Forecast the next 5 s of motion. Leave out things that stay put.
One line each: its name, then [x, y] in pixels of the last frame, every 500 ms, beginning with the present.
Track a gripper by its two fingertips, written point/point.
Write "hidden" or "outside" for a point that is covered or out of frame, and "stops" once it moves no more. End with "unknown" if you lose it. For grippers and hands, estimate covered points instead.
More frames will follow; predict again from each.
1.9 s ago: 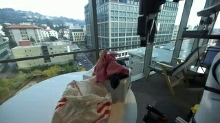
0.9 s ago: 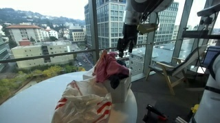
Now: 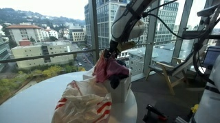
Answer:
pink cloth: [110, 69] [110, 70] [111, 67] [112, 64] [111, 63] [107, 63] [115, 44] [119, 42] [124, 40] [108, 28] [92, 17]
dark navy garment: [117, 74] [117, 75] [116, 74] [116, 72] [114, 72] [112, 72] [115, 67] [118, 66] [120, 65] [105, 57] [89, 49]
peach cloth: [105, 66] [105, 67] [106, 68] [106, 70] [107, 71] [107, 72] [107, 71] [107, 72] [107, 72] stops
gripper: [115, 58]/[107, 61] [113, 62]/[109, 64] [112, 57]/[111, 58] [113, 49]/[111, 50] [108, 54]/[107, 55] [103, 53]/[102, 54] [113, 34]/[113, 36] [125, 39]/[124, 41] [122, 33]/[121, 34] [110, 14]/[109, 16] outside/[87, 1]

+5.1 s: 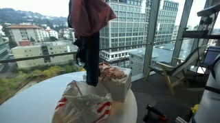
pink cloth: [90, 15] [87, 38] [79, 52] [82, 66] [93, 82] [105, 97] [104, 102] [102, 105] [98, 109] [89, 112] [85, 114]
dark navy garment: [87, 48] [89, 67] [87, 82] [89, 92] [93, 100] [98, 109] [99, 111] [101, 112] [102, 113] [97, 114] [94, 115]
white and red plastic bag: [83, 103] [83, 104] [84, 106] [84, 106] [84, 106] [84, 106] [83, 106] [81, 106] [79, 106] [70, 109] [63, 111]
gripper: outside/[85, 1] [85, 26]/[83, 28] [75, 37]/[73, 39] [72, 42]/[70, 44] [90, 65]/[88, 66] [103, 85]/[102, 86] [104, 93]/[104, 95] [92, 100]/[91, 102] [93, 104]/[93, 106] [75, 115]/[74, 117] outside

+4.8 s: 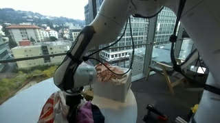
pink cloth: [85, 114] [85, 114] [83, 115] [82, 115] [82, 115] [82, 115] [81, 114] [81, 114] [81, 114] [79, 113] [71, 112]
dark navy garment: [93, 115] [94, 115] [95, 115] [95, 115] [95, 115] [95, 116] [96, 117] [96, 117] [95, 117] [93, 115] [86, 113]
gripper: outside [74, 121]/outside [86, 105]/[78, 111] [93, 104]/[86, 110] [96, 109]/[89, 115] [100, 113]/[92, 120] [101, 111]/[95, 119] [101, 113]/[95, 121] [98, 117]/[96, 120] [93, 112]/[92, 112] [79, 104]/[78, 104]

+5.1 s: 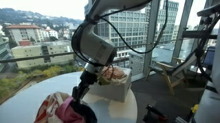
pink cloth: [69, 112] [57, 115] [56, 115] [55, 115] [65, 114] [76, 113] [85, 111] stops
dark navy garment: [84, 112] [72, 115] [71, 115] [71, 115] [79, 113] [86, 110] [92, 107] stops
white and red plastic bag: [60, 111] [62, 111] [62, 111] [62, 112] [69, 110] [76, 108] [82, 106] stops
gripper: [75, 105]/[74, 106] [62, 122]/[61, 122] outside outside [79, 114]/[78, 115] [88, 111]/[86, 113] [87, 100]/[81, 107] [91, 78]/[82, 84] [106, 63]/[97, 67] [113, 58]/[104, 61] [105, 67]/[96, 70]

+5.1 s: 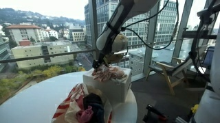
peach cloth: [108, 73] [107, 73] [106, 73] [107, 63] [106, 45] [108, 42] [111, 49] [114, 58] [116, 68] [115, 72] [115, 72]
cream cloth: [117, 78] [117, 78] [115, 77] [111, 72] [104, 62] [108, 66] [107, 70] [108, 78] [109, 83] [110, 85] [110, 85]
gripper: [105, 69]/[96, 72] [104, 73]/[97, 76] [102, 73]/[99, 74] [106, 58]/[104, 58] [108, 37]/[107, 37] [108, 35]/[107, 36] [110, 37]/[109, 38] [116, 51]/[114, 52] [115, 63]/[110, 65] [113, 66]/[104, 70] [110, 66]/[104, 68]

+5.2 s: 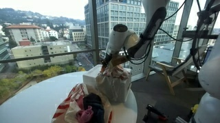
pink cloth: [85, 110] [85, 110] [85, 110] [85, 110] [85, 110] [85, 111] [85, 111] [85, 113] [85, 115] [79, 117] [74, 119]
dark navy garment: [93, 106] [93, 106] [93, 106] [93, 106] [93, 106] [94, 107] [95, 109] [95, 112] [96, 114] [90, 115] [86, 116]
peach cloth: [115, 72] [113, 69] [104, 56] [93, 59] [82, 62] [82, 74] [82, 87] [89, 96] [96, 105] [88, 107] [81, 109]
white and red plastic bag: [82, 105] [82, 105] [82, 105] [82, 105] [82, 105] [82, 106] [82, 106] [81, 106] [81, 106] [76, 106] [71, 105]
gripper: [109, 66]/[105, 67] [106, 59]/[105, 59] [99, 40]/[98, 40] [84, 29]/[83, 29] [79, 36]/[78, 36] [81, 60]/[80, 60] [78, 71]/[77, 71] [90, 88]/[89, 88] [103, 100]/[103, 100] [98, 108]/[97, 108] [83, 106]/[83, 107]

